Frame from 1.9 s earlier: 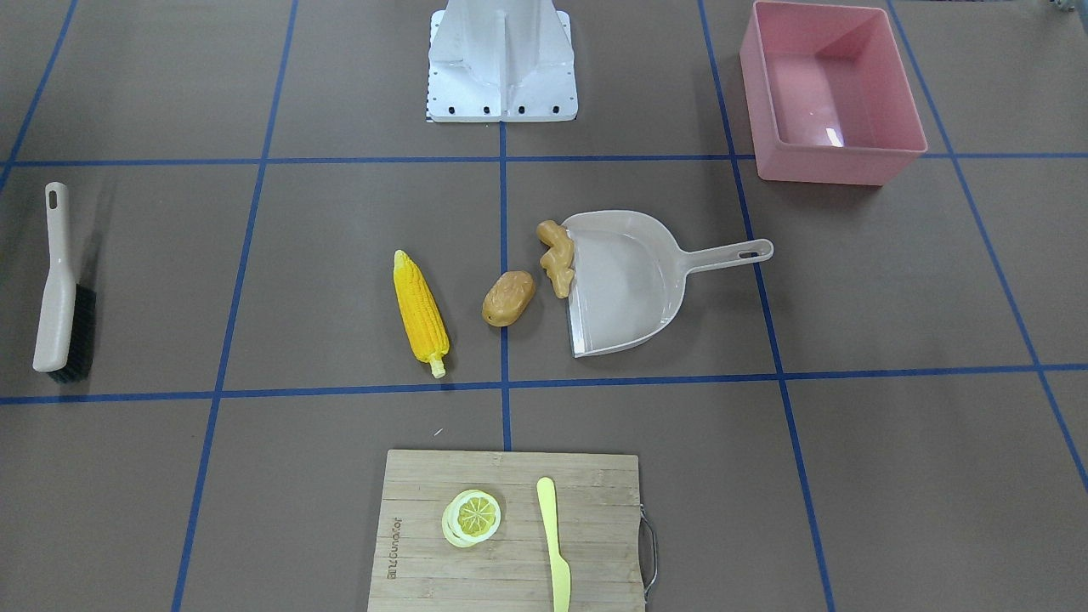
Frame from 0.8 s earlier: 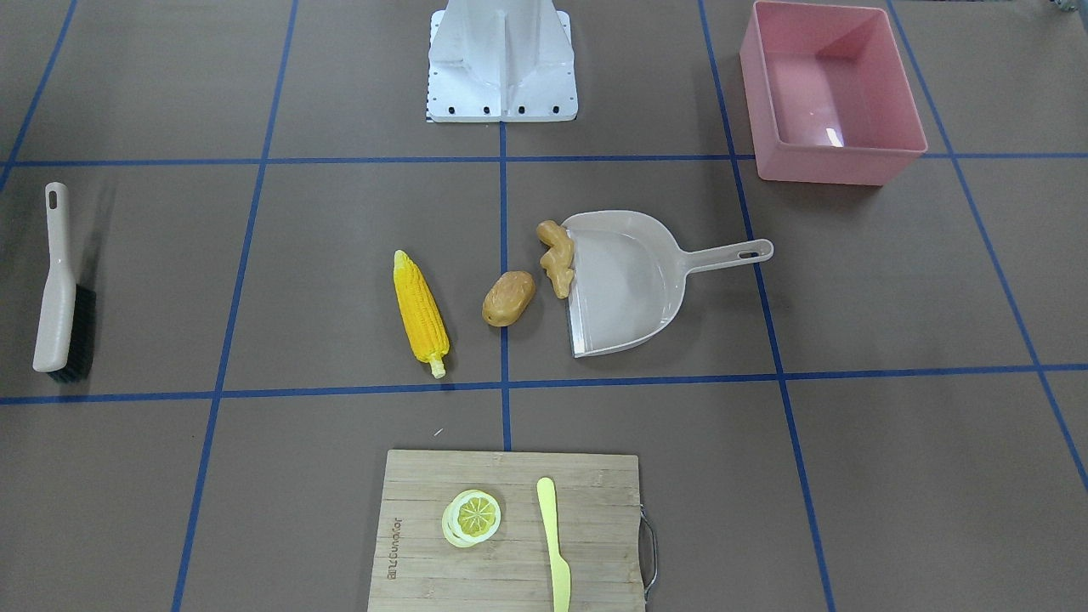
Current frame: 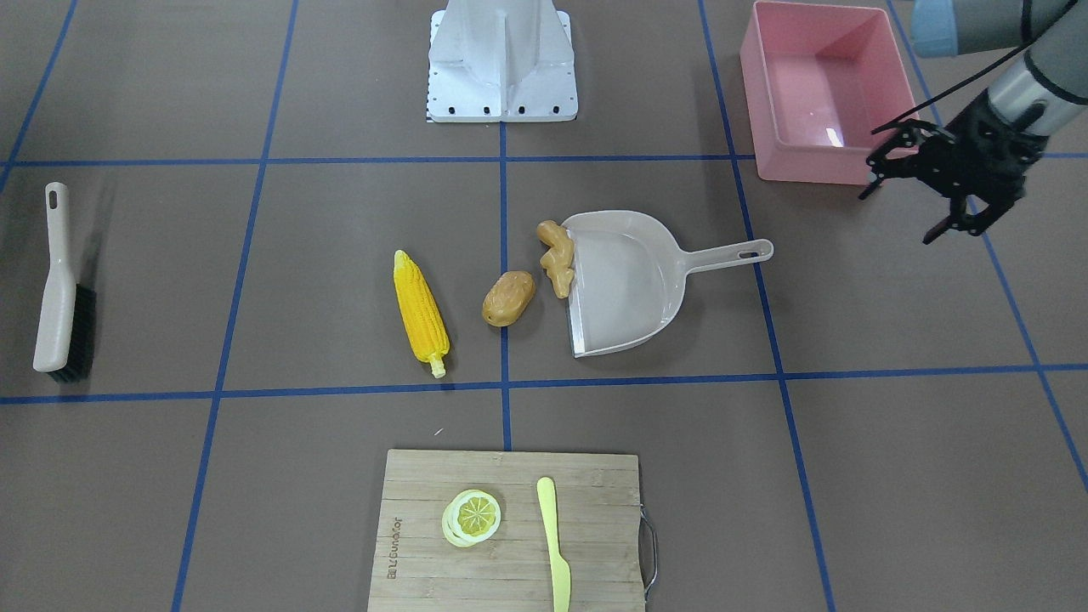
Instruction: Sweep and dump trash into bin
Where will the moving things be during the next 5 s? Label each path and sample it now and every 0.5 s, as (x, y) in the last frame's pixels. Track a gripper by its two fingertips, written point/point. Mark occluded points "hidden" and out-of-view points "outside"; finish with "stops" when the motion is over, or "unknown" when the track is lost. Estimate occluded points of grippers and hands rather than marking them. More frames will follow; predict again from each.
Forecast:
robot's left gripper: (925, 237)/(866, 197) (821, 244)/(782, 194) (825, 273)/(799, 222) (781, 276)/(762, 226) (763, 277)/(747, 227) (754, 282)/(736, 232) (737, 289)/(721, 239) (726, 285)/(711, 236) stops
robot's right gripper: outside outside outside outside (96, 261)/(33, 271) (114, 235)/(52, 244) (103, 213)/(41, 221) (94, 221)/(34, 227) (97, 242)/(56, 246) (90, 246)/(55, 250) (83, 247)/(64, 249)

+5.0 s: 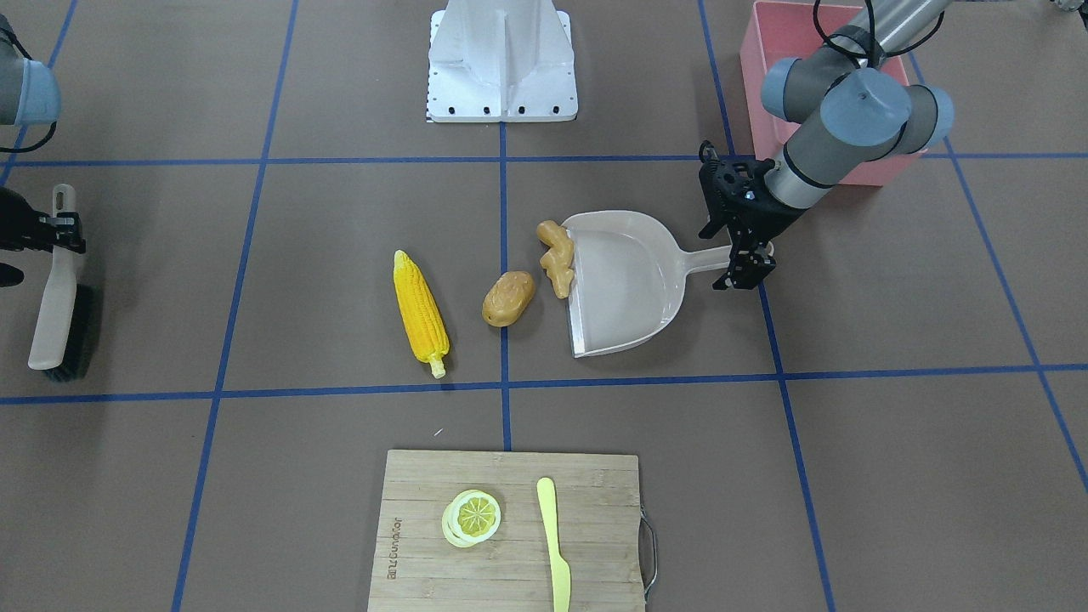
white brush with black bristles: (63, 299) (74, 315) (93, 329) (179, 318) (265, 308) (330, 297) (361, 287) (391, 285) (419, 287) (446, 283) (471, 278)
yellow corn cob: (420, 313) (420, 313) (420, 313) (420, 313) (420, 313) (420, 313) (420, 313) (430, 311) (452, 306) (476, 302) (499, 301)
brown potato: (508, 297) (508, 297) (508, 297) (508, 297) (508, 297) (508, 297) (508, 297) (508, 297) (509, 297) (517, 298) (538, 299)
robot's right gripper: (82, 247)/(65, 249) (79, 244)/(62, 246) (120, 272)/(103, 274) (222, 283)/(204, 287) (306, 259)/(288, 263) (344, 240)/(327, 241) (367, 227)/(351, 229) (394, 238)/(377, 240) (421, 241)/(405, 243) (449, 235)/(434, 237) (468, 231)/(453, 233)

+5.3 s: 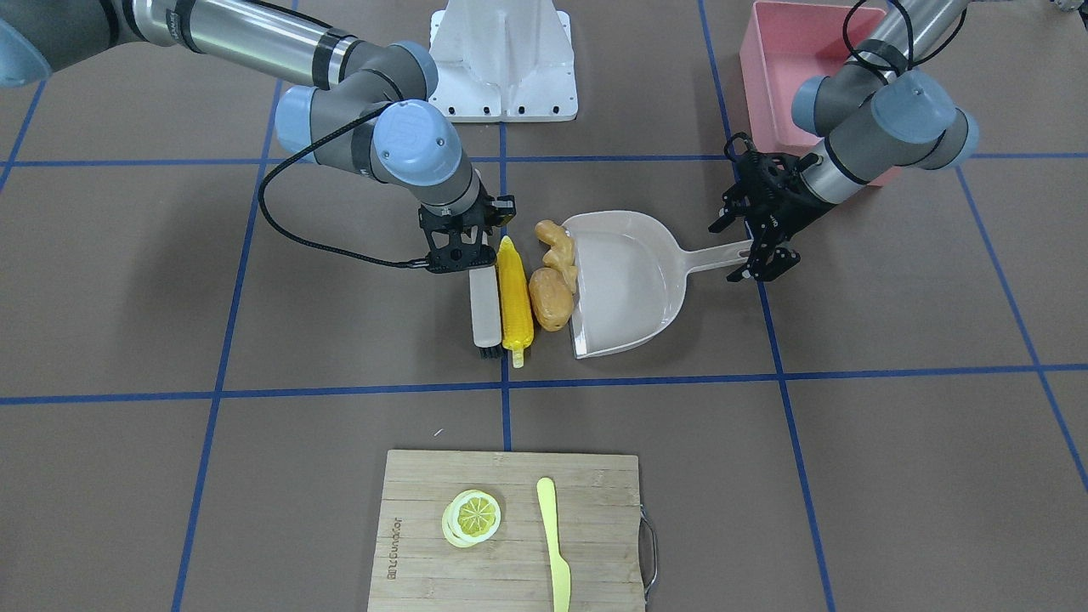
white brush with black bristles: (486, 275) (511, 266) (535, 258) (548, 255) (561, 251) (571, 248) (557, 248) (549, 249) (565, 253) (582, 256) (570, 256)
yellow corn cob: (513, 301) (542, 299) (569, 298) (579, 299) (589, 300) (598, 301) (595, 301) (596, 301) (607, 301) (618, 301) (623, 301)
brown potato: (551, 299) (576, 294) (600, 289) (611, 290) (622, 291) (632, 292) (632, 292) (634, 292) (642, 292) (650, 291) (655, 291)
tan ginger root: (559, 253) (569, 247) (579, 241) (592, 239) (605, 237) (617, 235) (614, 235) (613, 235) (620, 236) stops
robot's right gripper: (488, 232)/(473, 234) (518, 224)/(503, 226) (540, 213)/(525, 215) (560, 208)/(546, 211) (579, 206)/(564, 208) (585, 205)/(570, 207) (567, 203)/(552, 205) (555, 213)/(540, 215) (581, 218)/(566, 220) (608, 210)/(592, 212) (595, 213)/(580, 215)

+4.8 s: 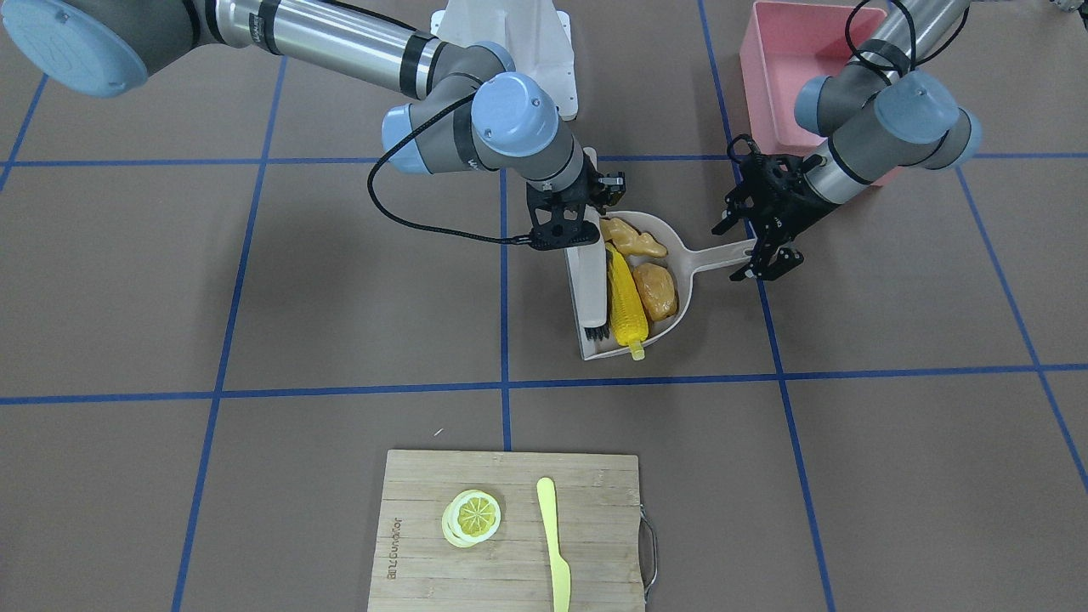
white brush with black bristles: (590, 258) (549, 253) (509, 247) (441, 254) (368, 264) (294, 274) (243, 280) (196, 286) (155, 291) (160, 295) (163, 298)
white dustpan: (641, 279) (641, 279) (641, 279) (640, 279) (639, 280) (638, 280) (671, 262) (712, 239) (757, 215) (837, 175) (899, 136)
yellow corn cob: (624, 301) (623, 300) (622, 299) (622, 301) (621, 302) (621, 304) (658, 284) (702, 261) (751, 235) (838, 196) (906, 156)
brown potato: (655, 291) (655, 291) (655, 291) (654, 291) (653, 291) (653, 291) (688, 270) (731, 245) (778, 218) (859, 174) (923, 131)
tan ginger root: (629, 238) (627, 238) (624, 238) (621, 238) (617, 238) (613, 238) (641, 220) (676, 198) (716, 175) (789, 141) (848, 105)
robot's left gripper: (734, 276)/(717, 234) (734, 276)/(717, 235) (732, 275)/(717, 238) (727, 271)/(717, 244) (725, 267)/(717, 248) (720, 262)/(713, 245) (715, 256)/(707, 238) (753, 222)/(744, 205) (845, 188)/(831, 173) (933, 140)/(914, 126) (975, 83)/(956, 71)
robot's right gripper: (604, 212)/(588, 214) (583, 211)/(567, 213) (534, 203)/(518, 204) (448, 199)/(432, 201) (381, 214)/(365, 214) (301, 222)/(283, 222) (218, 223)/(199, 225) (177, 225)/(158, 226) (173, 240)/(155, 241) (178, 248)/(161, 249) (184, 249)/(166, 250)

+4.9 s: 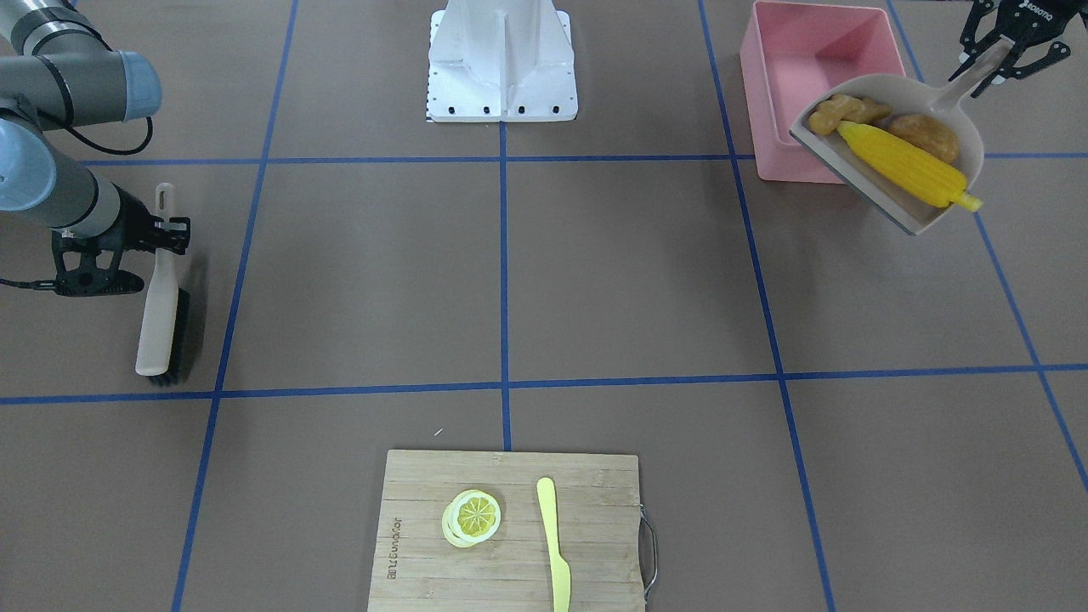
white dustpan: (899, 144) (899, 106) (899, 68) (893, 37) (889, 14) (889, 8) (889, 2) (887, 1) stops
yellow corn cob: (906, 165) (905, 125) (903, 85) (891, 55) (870, 59) (831, 90) (794, 121) stops
brown potato: (923, 139) (923, 101) (923, 63) (917, 41) (910, 42) (904, 42) (898, 41) (896, 31) (893, 22) (887, 26) (880, 29)
tan ginger root: (847, 114) (851, 72) (856, 31) (843, 6) hidden hidden hidden hidden hidden hidden hidden
robot's left gripper: (970, 96)/(952, 84) (975, 39)/(959, 26) (973, 6)/outside outside outside outside outside outside outside outside outside
robot's right gripper: (183, 249)/(166, 250) (184, 251)/(167, 252) (187, 253)/(170, 254) (191, 257)/(173, 258) (208, 254)/(150, 256) (196, 253)/(132, 255) (130, 263)/(55, 264) (78, 254)/outside (45, 257)/outside (34, 257)/outside (31, 256)/outside

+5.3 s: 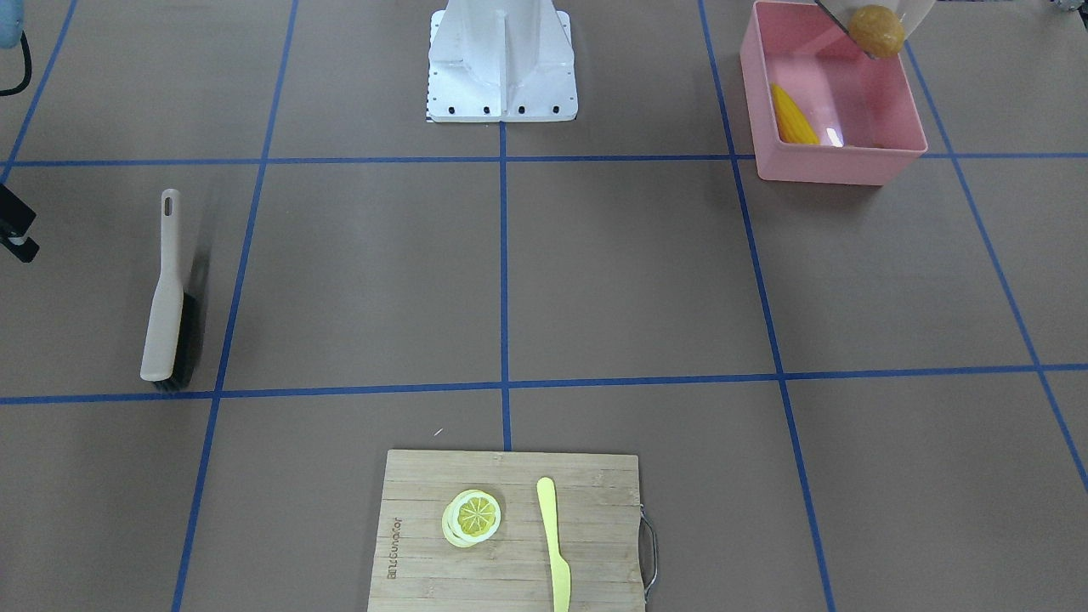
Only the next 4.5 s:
white dustpan: (877, 0) (875, 0) (873, 0) (873, 5) (867, 26) (822, 62) (761, 103) (693, 147) (650, 194) (620, 226)
brown potato: (876, 31) (868, 63) (860, 94) (855, 117) stops
robot's left gripper: outside outside outside outside outside (932, 23)/(918, 10) (855, 80)/(845, 66) (781, 138)/(772, 123) (733, 184)/(727, 167) (711, 223)/(707, 205)
robot's right gripper: (31, 255)/outside (31, 256)/outside (29, 257)/outside (27, 260)/outside (24, 266)/outside outside outside outside outside outside

